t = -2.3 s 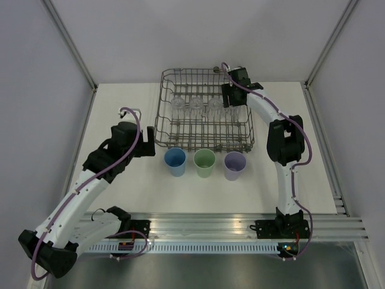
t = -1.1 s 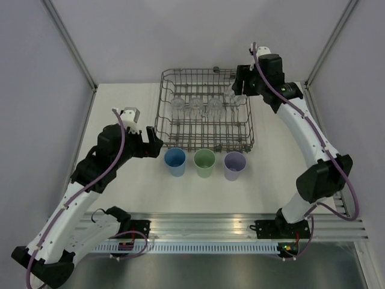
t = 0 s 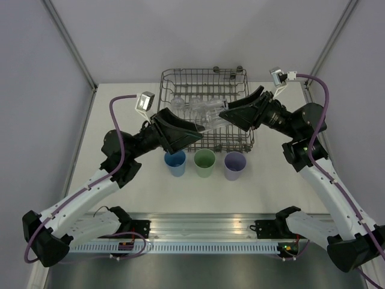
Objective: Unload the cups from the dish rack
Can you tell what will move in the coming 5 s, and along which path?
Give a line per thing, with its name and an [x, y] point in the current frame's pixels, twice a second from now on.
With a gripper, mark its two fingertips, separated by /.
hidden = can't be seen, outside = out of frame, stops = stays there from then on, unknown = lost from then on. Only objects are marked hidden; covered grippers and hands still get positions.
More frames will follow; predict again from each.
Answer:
clear plastic cup: [212, 115] [212, 119] [210, 124] [191, 136] [146, 157] [133, 161] [129, 158] [124, 148] [118, 124] [114, 125] [114, 125]
robot's left gripper: [204, 126]/[202, 133] [205, 127]/[205, 127] [205, 130]/[205, 130] [190, 142]/[190, 142] [149, 161]/[149, 161] [141, 161]/[141, 161] [138, 152]/[138, 152] [133, 142]/[133, 142] [126, 121]/[126, 121] [120, 122]/[124, 121] [115, 123]/[130, 119]
robot's right gripper: [221, 112]/[223, 106] [222, 116]/[223, 109] [222, 122]/[230, 112] [238, 126]/[255, 114] [243, 131]/[263, 121] [243, 132]/[262, 122] [241, 135]/[259, 124] [239, 137]/[256, 124] [237, 141]/[253, 128] [236, 142]/[252, 128] [233, 140]/[248, 128]

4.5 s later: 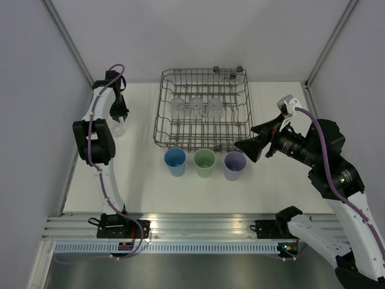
clear plastic cup: [215, 108] [215, 108] [215, 108] [215, 108] [215, 108] [215, 108] [215, 108] [215, 108] [214, 106] [213, 102] [203, 116]
robot's left gripper: [120, 122]/[124, 121] [115, 123]/[130, 119] [113, 120]/[133, 113] [109, 134]/[131, 131] [114, 148]/[135, 146] [118, 151]/[139, 149] [120, 152]/[141, 150] [121, 151]/[141, 150] [121, 151]/[141, 150] [148, 139]/[162, 141] [176, 134]/[178, 136]
robot's right gripper: [236, 142]/[252, 128] [233, 140]/[248, 128] [219, 129]/[235, 123] [213, 112]/[234, 108] [206, 101]/[225, 97] [205, 104]/[223, 100] [208, 104]/[224, 101] [210, 105]/[223, 103] [212, 93]/[227, 91] [215, 95]/[230, 94] [207, 115]/[213, 109]

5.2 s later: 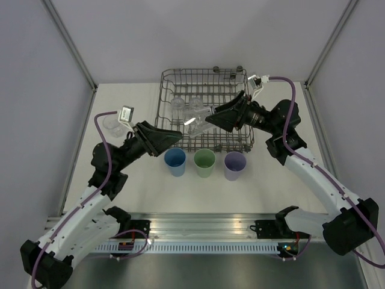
clear plastic cup: [199, 122] [196, 127] [196, 127] [168, 123] [142, 119] [136, 118] [136, 127] [134, 128] [135, 126] stops
robot's left gripper: [181, 132]/[181, 134] [190, 129]/[189, 131] [192, 129]/[192, 129] [176, 113]/[176, 113] [148, 119]/[148, 119] [143, 116]/[143, 116] [144, 126]/[144, 126] [143, 127]/[143, 127] [143, 124]/[143, 124] [139, 123]/[148, 123] [129, 109]/[148, 108]
robot's right gripper: [207, 118]/[209, 112] [205, 124]/[205, 116] [204, 126]/[205, 116] [212, 127]/[226, 119] [219, 132]/[235, 123] [219, 134]/[235, 124] [219, 136]/[233, 127] [218, 137]/[233, 127] [218, 138]/[232, 128] [218, 138]/[232, 128] [217, 135]/[232, 126]

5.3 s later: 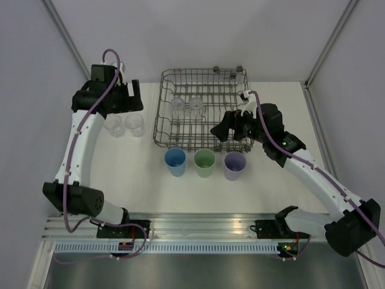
clear plastic cup: [196, 108] [196, 108] [196, 108] [196, 108] [196, 108] [197, 107] [198, 106] [195, 112] [190, 122] [190, 123] [179, 123]
robot's left gripper: [120, 109]/[142, 107] [113, 139]/[135, 136] [110, 149]/[131, 145] [114, 148]/[135, 144] [117, 147]/[137, 144] [118, 147]/[139, 144] [138, 135]/[154, 135] [164, 128]/[167, 126] [180, 125]/[178, 126] [180, 125]/[180, 125] [177, 124]/[177, 124]
robot's right gripper: [212, 130]/[228, 125] [200, 111]/[219, 108] [187, 104]/[205, 99] [187, 104]/[204, 99] [191, 104]/[204, 100] [193, 100]/[206, 96] [200, 94]/[215, 90] [198, 106]/[209, 102] [195, 115]/[201, 109] [197, 117]/[200, 110] [197, 116]/[209, 109]

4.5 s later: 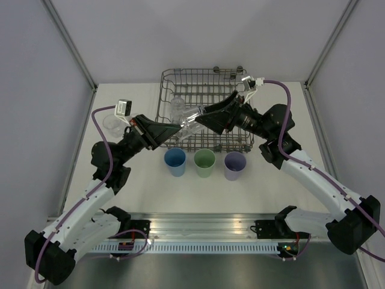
clear plastic cup: [189, 123] [179, 123] [136, 131] [114, 143] [108, 146] [109, 146] [109, 147] [109, 147] hidden hidden hidden
robot's left gripper: [180, 125]/[180, 125] [175, 124]/[175, 124] [140, 131]/[140, 131] [118, 141]/[118, 141] [114, 144]/[114, 144] [116, 142]/[116, 142] [112, 143]/[121, 138] [103, 134]/[122, 124] [118, 139]/[137, 134] [122, 141]/[142, 138] [125, 141]/[144, 139]
robot's right gripper: [197, 117]/[200, 110] [198, 116]/[211, 108] [208, 122]/[226, 114] [212, 129]/[230, 120] [215, 131]/[233, 121] [217, 132]/[235, 122] [217, 132]/[235, 122] [202, 131]/[219, 124] [181, 112]/[199, 107] [173, 110]/[190, 104] [170, 108]/[187, 102]

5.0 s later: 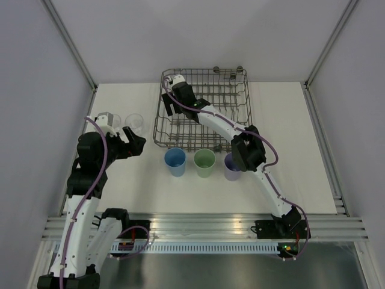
clear plastic cup: [177, 108] [177, 108] [178, 109] [180, 104] [184, 95] [187, 101] [187, 115] [184, 123] [175, 124] [144, 125] [133, 135]
robot's left gripper: [125, 141]/[144, 139] [128, 141]/[147, 140] [128, 141]/[147, 140] [128, 141]/[147, 140] [137, 138]/[154, 138] [164, 125]/[166, 126] [177, 124]/[170, 130] [177, 129]/[177, 130] [174, 125]/[174, 125] [147, 120]/[147, 120] [132, 135]/[132, 135]
robot's right gripper: [170, 108]/[187, 102] [172, 108]/[185, 102] [172, 108]/[185, 102] [173, 102]/[187, 96] [177, 89]/[193, 83] [186, 101]/[200, 93] [190, 119]/[197, 108] [189, 124]/[193, 112] [192, 125]/[201, 110] [216, 126]/[234, 112] [220, 130]/[239, 116]

